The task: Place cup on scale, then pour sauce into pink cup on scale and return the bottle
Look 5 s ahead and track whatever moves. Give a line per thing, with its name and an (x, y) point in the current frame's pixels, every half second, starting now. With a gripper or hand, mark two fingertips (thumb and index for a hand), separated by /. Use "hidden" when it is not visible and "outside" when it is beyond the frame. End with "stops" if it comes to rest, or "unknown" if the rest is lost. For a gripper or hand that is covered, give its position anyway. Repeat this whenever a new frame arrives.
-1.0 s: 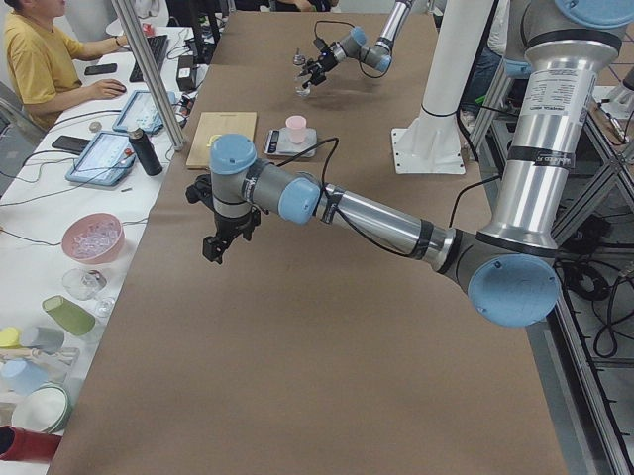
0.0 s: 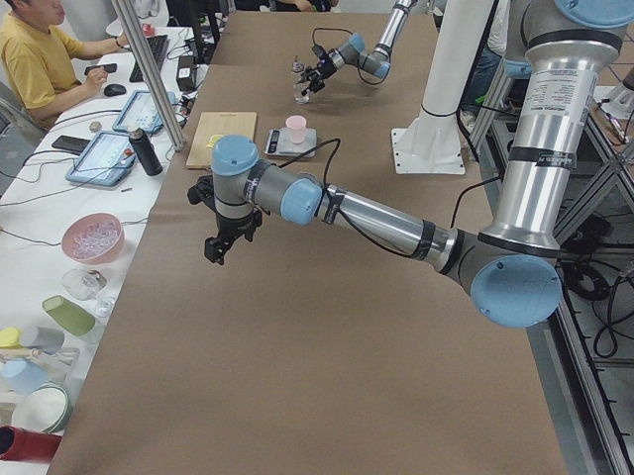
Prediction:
hand on the left: (97, 69)/(104, 68) (101, 72)/(109, 73) (105, 75)/(114, 78) (106, 76)/(115, 79) (107, 76)/(115, 79) (107, 76)/(116, 79) (111, 79)/(120, 82) (117, 83)/(126, 87) stops
robot's right gripper: (301, 93)/(296, 86) (301, 94)/(296, 86) (301, 95)/(297, 88) (303, 96)/(297, 87) (305, 94)/(297, 84) (306, 93)/(299, 83) (311, 97)/(303, 87) (315, 93)/(307, 84) (318, 89)/(310, 80) (324, 86)/(315, 77) (328, 75)/(319, 65)

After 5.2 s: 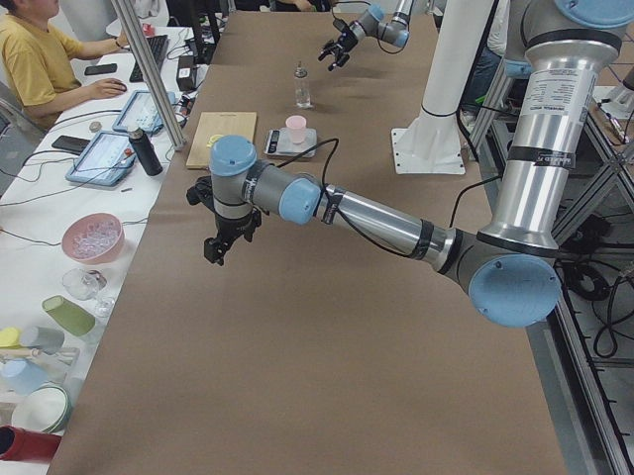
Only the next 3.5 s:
hand on the right: (141, 42)/(148, 38) (142, 42)/(149, 39) (147, 43)/(153, 39) (152, 45)/(158, 39) (157, 45)/(162, 40) (147, 45)/(155, 40) stops
robot's left gripper: (220, 263)/(247, 242) (221, 263)/(247, 242) (221, 264)/(248, 242) (221, 264)/(248, 243) (225, 282)/(250, 258) (228, 328)/(248, 297) (241, 366)/(256, 330) (254, 380)/(266, 343)
robot's right gripper: (328, 70)/(320, 60) (320, 57)/(313, 48) (307, 40)/(301, 31) (297, 25)/(292, 16) (297, 14)/(295, 6) (301, 6)/outside (305, 8)/outside (310, 10)/(310, 2)

